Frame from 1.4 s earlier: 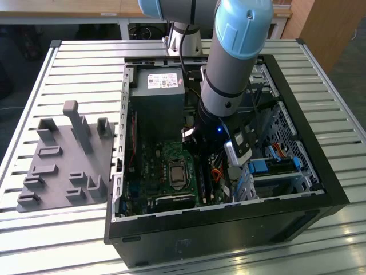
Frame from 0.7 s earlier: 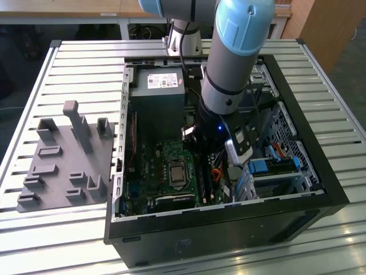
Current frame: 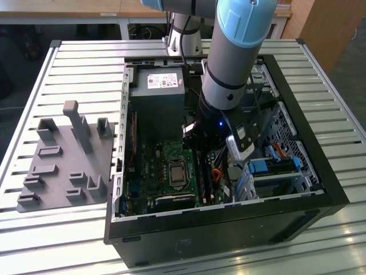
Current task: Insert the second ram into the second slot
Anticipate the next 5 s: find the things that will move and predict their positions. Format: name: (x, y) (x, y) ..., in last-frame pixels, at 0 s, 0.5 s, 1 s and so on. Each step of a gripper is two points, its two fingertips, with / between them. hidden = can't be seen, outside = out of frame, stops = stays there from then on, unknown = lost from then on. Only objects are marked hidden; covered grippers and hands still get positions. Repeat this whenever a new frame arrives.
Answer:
black robot gripper: (198, 164)/(206, 164) (200, 164)/(205, 164) (201, 165)/(204, 164) (201, 166)/(204, 165) (200, 167)/(204, 167) (200, 168)/(204, 168) (200, 169)/(204, 168) (200, 166)/(204, 166) (201, 163)/(204, 162) (201, 159)/(205, 159) (202, 156)/(205, 156)

